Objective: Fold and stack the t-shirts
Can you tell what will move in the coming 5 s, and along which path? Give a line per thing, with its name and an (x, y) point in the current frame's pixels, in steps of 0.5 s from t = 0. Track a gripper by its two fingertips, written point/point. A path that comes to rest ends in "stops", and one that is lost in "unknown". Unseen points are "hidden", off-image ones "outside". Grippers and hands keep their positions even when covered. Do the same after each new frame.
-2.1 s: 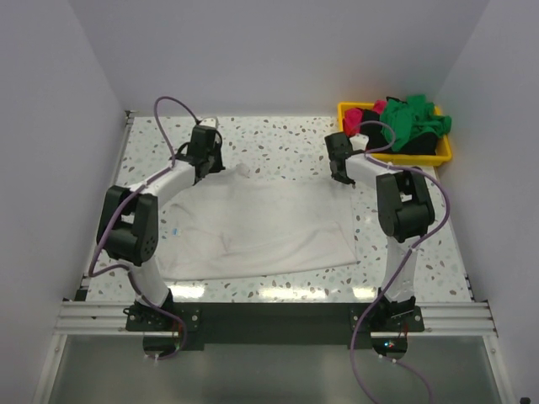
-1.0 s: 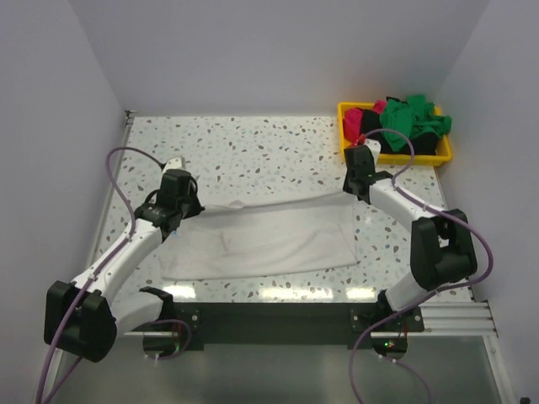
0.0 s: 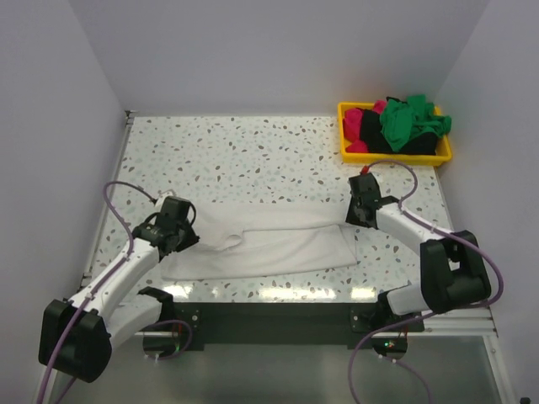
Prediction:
white t-shirt: (259, 240) (259, 240) (259, 236) (259, 226) (259, 209) (257, 202) stops
robot's left gripper: (191, 242)/(196, 239) (185, 244)/(210, 230) (198, 229)/(222, 216) (221, 175)/(243, 165) (265, 144)/(285, 136) (255, 141)/(275, 130) (233, 112)/(257, 99) (212, 245)/(239, 237) (220, 278)/(242, 270) (219, 273)/(233, 268) (222, 271)/(222, 271)
robot's right gripper: (352, 218)/(356, 220) (333, 207)/(359, 213) (303, 219)/(327, 223) (289, 253)/(312, 253) (244, 274)/(264, 266) (239, 269)/(260, 260) (254, 248)/(275, 237) (278, 268)/(303, 262) (280, 274)/(304, 271) (279, 278)/(297, 277) (289, 280)/(291, 280)

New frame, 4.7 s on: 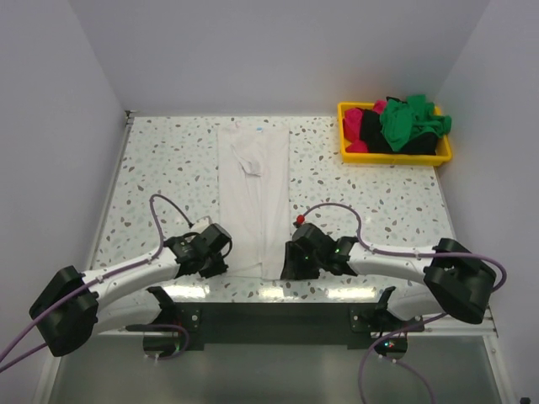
white t-shirt: (255, 201) (255, 205) (255, 204) (255, 192) (255, 182) stops
robot's left gripper: (222, 271)/(226, 270) (221, 274)/(221, 274) (225, 275)/(225, 275) (231, 233)/(231, 233) (230, 198)/(230, 198) (224, 190)/(224, 190) (220, 188)/(230, 182) (209, 198)/(233, 186) (209, 232)/(231, 221) (218, 230)/(228, 224) (225, 226)/(225, 226)
robot's right gripper: (282, 278)/(293, 278) (292, 284)/(292, 284) (294, 280)/(294, 280) (285, 230)/(285, 230) (284, 193)/(284, 193) (281, 184)/(281, 184) (275, 176)/(286, 178) (275, 188)/(300, 191) (284, 217)/(305, 223) (286, 220)/(295, 224) (289, 225)/(289, 225)

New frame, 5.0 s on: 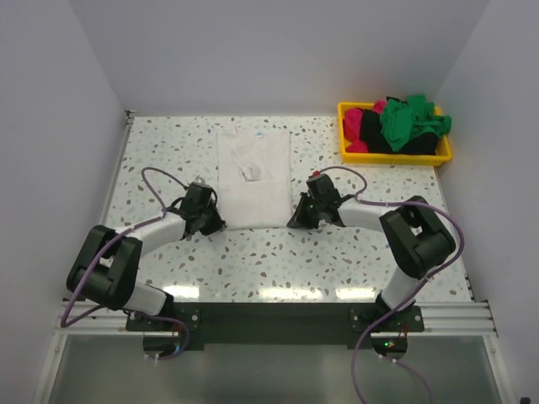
white t-shirt: (255, 178) (258, 191) (261, 195) (262, 194) (263, 189) (263, 184) (264, 183) (264, 183) (264, 183) (264, 183) (242, 178)
robot's left gripper: (225, 226)/(225, 226) (228, 249)/(228, 249) (228, 245)/(228, 245) (223, 197)/(223, 197) (225, 172)/(225, 172) (228, 158)/(228, 158) (227, 159)/(232, 156) (213, 164)/(235, 155) (218, 180)/(239, 174) (227, 182)/(229, 181) (209, 169)/(210, 169)
robot's right gripper: (289, 225)/(289, 225) (297, 246)/(297, 246) (302, 242)/(302, 242) (302, 200)/(302, 200) (301, 176)/(301, 176) (299, 160)/(299, 160) (291, 153)/(295, 154) (287, 154)/(308, 161) (297, 183)/(319, 188) (309, 192)/(332, 196) (314, 200)/(339, 204)

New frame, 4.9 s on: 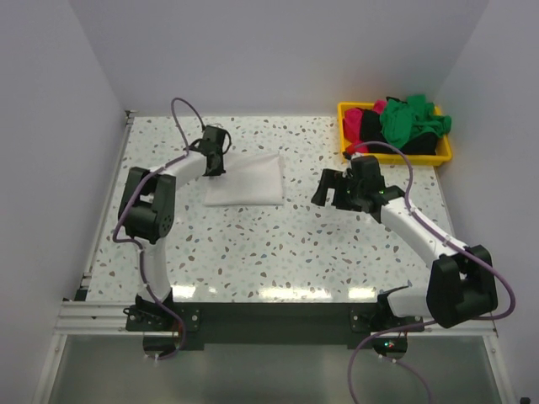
white t-shirt: (246, 179) (216, 171) (204, 174) (211, 199) (202, 217) (177, 220) (171, 218) (165, 216) (163, 217) (152, 225) (143, 232)
robot's left gripper: (214, 172)/(214, 172) (183, 151)/(184, 151) (173, 176)/(174, 176) (198, 220)/(199, 220) (160, 226)/(161, 226) (128, 219)/(129, 219) (109, 203)/(120, 204) (154, 181)/(182, 176) (195, 193)/(220, 185) (186, 218)/(211, 208) (184, 209)/(209, 198)
robot's right gripper: (313, 200)/(337, 204) (318, 200)/(344, 203) (320, 201)/(346, 204) (317, 205)/(342, 208) (320, 202)/(346, 205) stops

